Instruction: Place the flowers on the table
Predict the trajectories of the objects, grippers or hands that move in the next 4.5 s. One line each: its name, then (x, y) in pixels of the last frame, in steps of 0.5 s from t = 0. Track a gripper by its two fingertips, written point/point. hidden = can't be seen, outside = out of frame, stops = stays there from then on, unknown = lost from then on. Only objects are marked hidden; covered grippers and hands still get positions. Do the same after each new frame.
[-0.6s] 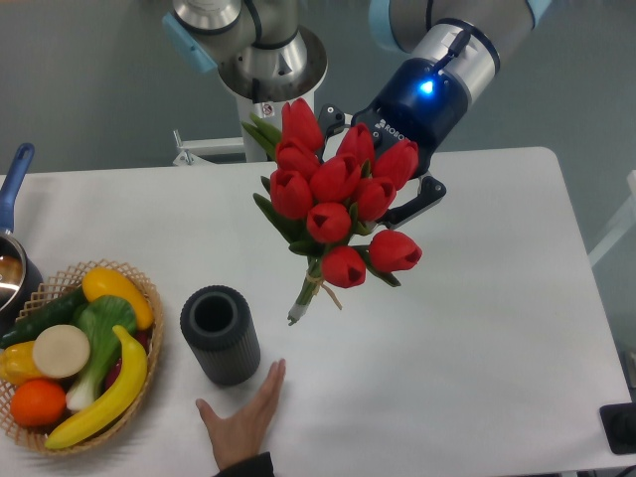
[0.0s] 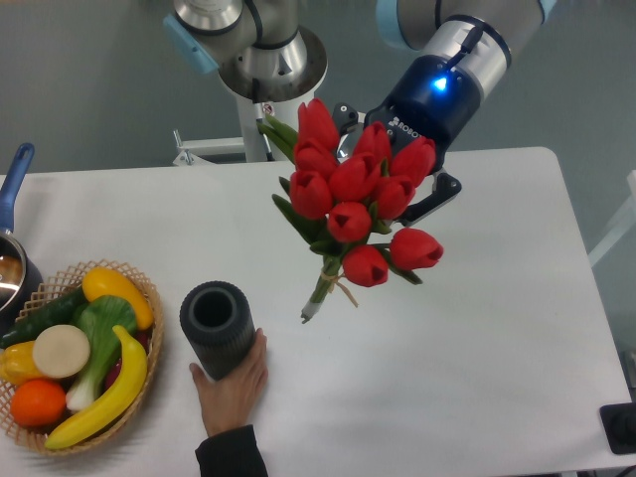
red tulip bouquet: (357, 199) (381, 215) (405, 231) (431, 247) (453, 256) (461, 262) (460, 274) (457, 288) (450, 300) (446, 301)
dark gray ribbed vase: (218, 330) (214, 343) (210, 356) (208, 364) stops
gripper: (357, 244)/(318, 216) (388, 243)/(348, 218) (409, 254)/(368, 233) (445, 269)/(406, 257) (478, 256)/(444, 252) (479, 249)/(449, 246) (480, 254)/(453, 252) (475, 268)/(450, 264) (482, 282)/(441, 274) (512, 274)/(456, 267)

